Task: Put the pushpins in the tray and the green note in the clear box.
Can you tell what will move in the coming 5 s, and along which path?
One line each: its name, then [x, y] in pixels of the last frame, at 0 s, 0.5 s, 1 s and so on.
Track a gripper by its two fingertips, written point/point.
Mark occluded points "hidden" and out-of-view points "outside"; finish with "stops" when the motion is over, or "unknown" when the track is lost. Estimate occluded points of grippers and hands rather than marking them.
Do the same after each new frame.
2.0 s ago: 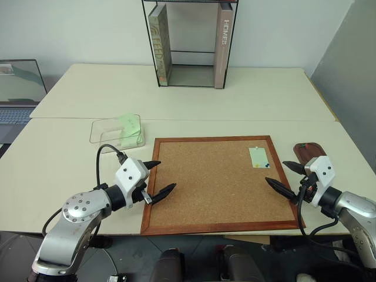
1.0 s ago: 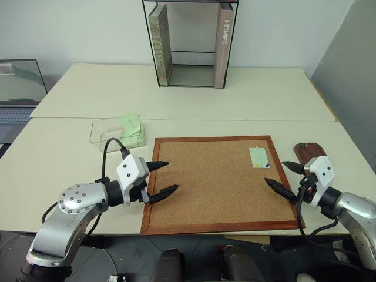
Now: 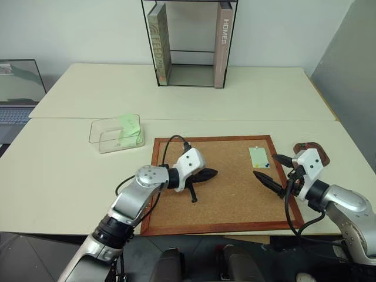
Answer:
white pushpin: [257, 147] [257, 147] hidden hidden hidden hidden hidden hidden hidden [311, 146] [311, 146]
right gripper: [271, 155]/[253, 171] [267, 143]/[248, 155] [260, 141]/[248, 150] [257, 143]/[252, 149] [254, 145]/[256, 147] [275, 144]/[275, 147] [302, 145]/[301, 148] [309, 146]/[304, 151] [311, 146]/[300, 153] [290, 151]/[271, 157] [276, 160]/[260, 167]

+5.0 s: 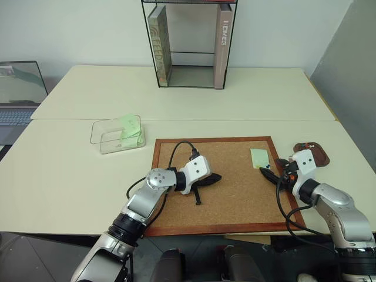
blue pushpin: [267, 165] hidden hidden hidden hidden [308, 156] hidden hidden [307, 157] stops
right gripper: [276, 160]/[260, 167] [269, 164]/[265, 166] [264, 157]/[263, 159] [274, 153]/[273, 155] [294, 154]/[292, 156] [310, 153]/[307, 156] [317, 141]/[304, 137] [271, 153]/[253, 165] [267, 160]/[254, 168] [263, 165]/[254, 166] [266, 161]/[255, 167]

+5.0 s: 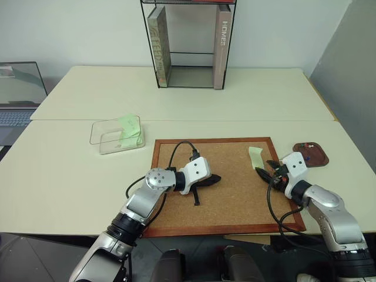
yellow pushpin: [257, 166] [257, 166] hidden [257, 166] [256, 166] [254, 151] [249, 143] [239, 144] [233, 144] [232, 143] [231, 141]
green note: [256, 157] [256, 157] [256, 157] [259, 159] [259, 159] [257, 147] [252, 137] [243, 138] [237, 139] [226, 144] [227, 145]
left gripper: [222, 177]/[221, 179] [220, 177]/[220, 179] [221, 177]/[220, 179] [221, 177]/[220, 179] [221, 177]/[220, 179] [219, 172]/[219, 174] [218, 152]/[221, 160] [220, 129]/[226, 148] [228, 123]/[228, 146] [226, 132]/[225, 154] [229, 140]/[228, 155]
right gripper: [266, 161]/[255, 167] [270, 152]/[256, 161] [253, 164]/[242, 176] [258, 162]/[249, 169] [256, 165]/[254, 167] [254, 150]/[252, 152] [248, 141]/[246, 144] [239, 143]/[237, 145] [233, 143]/[230, 146] [232, 142]/[230, 144] [231, 140]/[229, 142]

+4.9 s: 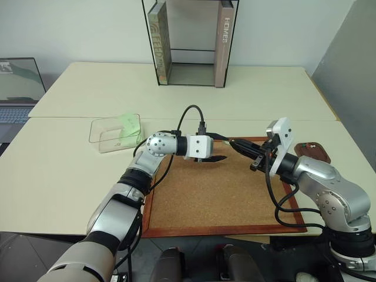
yellow pushpin: [231, 141] [231, 141] [237, 135] hidden hidden hidden hidden [309, 150] stops
green note: [227, 143] [230, 149] [230, 156] [227, 153] [226, 153] [226, 153] [188, 127] [131, 114] [121, 123] [126, 126] [129, 126]
left gripper: [229, 139]/[227, 157] [227, 143]/[231, 148] [224, 150]/[229, 155] [220, 147]/[225, 152] [220, 147]/[225, 152] [219, 147]/[225, 152] [182, 126]/[186, 128] [125, 115]/[129, 117] [109, 112]/[113, 116] [111, 106]/[123, 119] [132, 108]/[147, 123]
right gripper: [231, 140]/[229, 142] [231, 139]/[229, 142] [237, 134]/[234, 136] [287, 138]/[286, 140] [296, 142]/[294, 143] [304, 145]/[302, 147] [266, 122]/[253, 135] [214, 128]/[201, 146] [198, 135]/[187, 155] [197, 134]/[187, 154] [233, 129]/[218, 144]

